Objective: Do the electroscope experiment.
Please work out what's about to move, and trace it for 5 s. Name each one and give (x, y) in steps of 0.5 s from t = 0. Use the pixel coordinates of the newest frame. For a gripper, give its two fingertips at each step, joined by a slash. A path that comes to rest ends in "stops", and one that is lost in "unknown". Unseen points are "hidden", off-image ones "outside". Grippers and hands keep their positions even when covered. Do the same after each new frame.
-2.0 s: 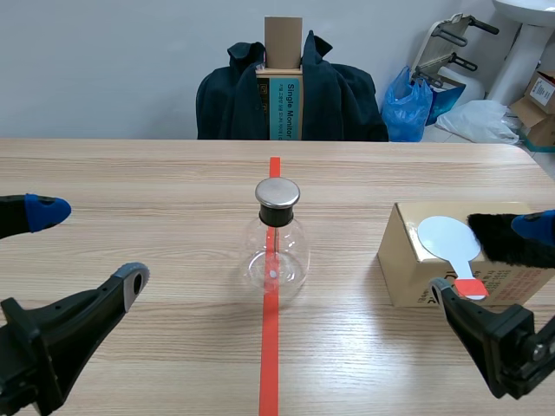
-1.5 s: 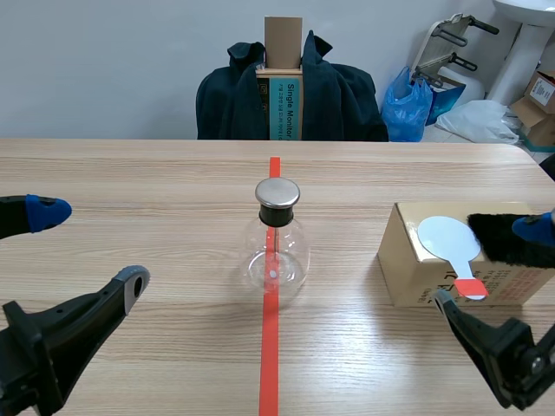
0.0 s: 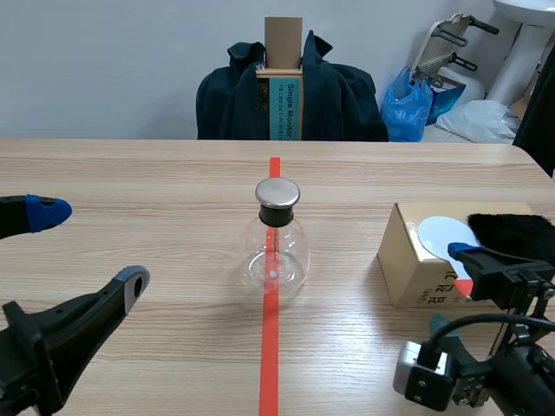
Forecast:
white plastic paddle with red tape: (454, 250) (454, 250) (453, 249) (456, 231) (461, 204) hidden hidden hidden (346, 122) (365, 160) (363, 175)
robot's left gripper: (64, 215)/(136, 268) (64, 215)/(136, 268) (64, 215)/(136, 268) (64, 215)/(136, 268) (68, 224)/(137, 279) (102, 231)/(102, 231) (196, 261)/(196, 261) (233, 256)/(233, 256) stops
robot's right gripper: (435, 315)/(456, 250) (446, 326)/(475, 262) (456, 292)/(469, 269) (466, 277)/(467, 276) (497, 167)/(499, 166) outside outside outside (378, 119)/(379, 118) (384, 199)/(385, 198) (383, 200)/(384, 198)

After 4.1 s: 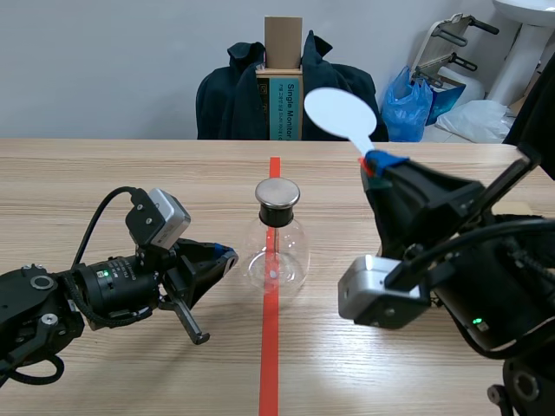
white plastic paddle with red tape: (346, 122) (370, 169) (361, 176) (323, 185) (300, 184) (302, 184) (355, 169) (341, 173) (300, 189) (296, 192) (323, 181)
robot's right gripper: (371, 161)/(371, 160) (386, 197)/(387, 196) (376, 202)/(376, 200) (345, 213)/(346, 212) (328, 213)/(328, 212) (329, 212)/(330, 211) (385, 188)/(386, 187) (362, 196)/(362, 195) (323, 220)/(323, 219) (318, 225)/(318, 224) (341, 208)/(342, 207)

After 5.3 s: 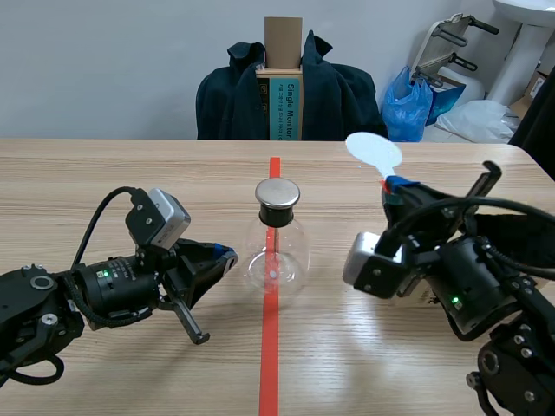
white plastic paddle with red tape: (378, 159) (484, 28) hidden hidden hidden (553, 202) (553, 215) (553, 238) (553, 255) (548, 254) (515, 259)
robot's left gripper: (232, 256)/(232, 256) (232, 256)/(232, 256) (230, 258)/(230, 258) (172, 279)/(172, 279) (115, 265)/(154, 342) (110, 254)/(162, 343) stops
robot's right gripper: (388, 183)/(389, 182) (498, 61)/(500, 59) outside outside outside outside outside outside outside (539, 295)/(540, 294) outside

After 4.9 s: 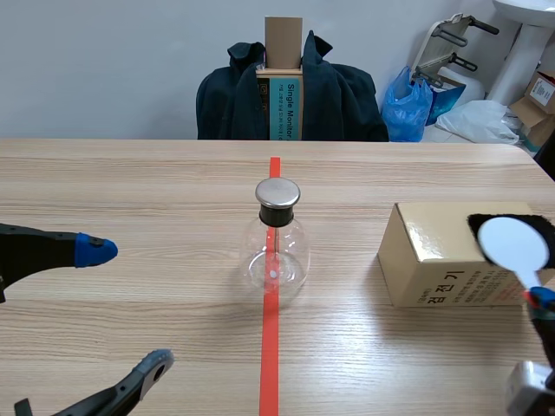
white plastic paddle with red tape: (518, 257) (503, 268) (529, 270) (553, 271) (552, 271) (545, 268) (543, 256) (545, 231) hidden hidden hidden
robot's left gripper: (110, 256)/(162, 346) (110, 256)/(162, 345) (111, 255)/(164, 343) (111, 255)/(164, 343) (111, 255)/(164, 343) (111, 257)/(163, 345) (110, 257)/(163, 345) (110, 259)/(163, 346) (125, 270)/(134, 284) (185, 276)/(185, 276) (218, 258)/(218, 258)
robot's right gripper: (548, 295)/(549, 294) (528, 308)/(528, 307) outside outside outside (545, 313)/(546, 312) outside outside outside outside outside

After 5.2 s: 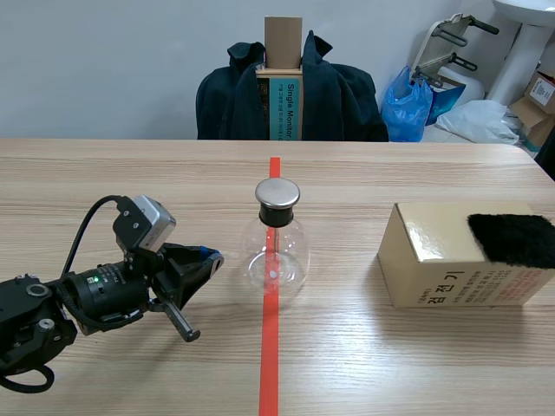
white plastic paddle with red tape: hidden hidden hidden (370, 175) (339, 177) (306, 188) (284, 206) (292, 203) (333, 186) (378, 178) (327, 185)
robot's right gripper: outside (435, 108)/(436, 107) (403, 182)/(404, 181) (388, 207)/(389, 206) (357, 204)/(358, 203) (325, 219)/(325, 218) (311, 236)/(311, 235) (314, 233)/(315, 232) (355, 210)/(356, 209) (387, 202)/(387, 201) (345, 212)/(345, 211)

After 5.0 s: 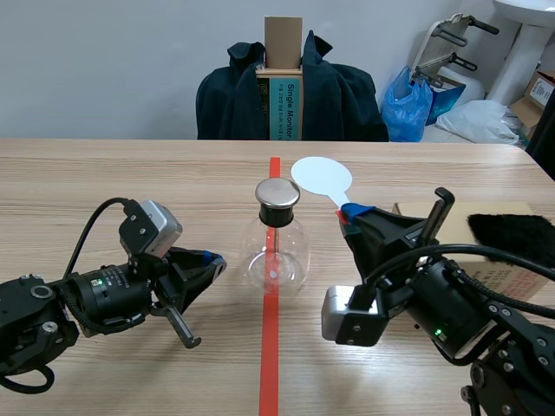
white plastic paddle with red tape: (327, 185) (297, 192) (291, 195) (321, 187) (358, 176) (361, 173) (321, 181) (303, 188) stops
robot's right gripper: (345, 212)/(345, 211) (321, 221)/(321, 220) (317, 224)/(318, 223) (327, 217)/(327, 216) (370, 198)/(371, 197) (380, 196)/(380, 194) (338, 211)/(338, 209) (326, 217)/(327, 216) stops

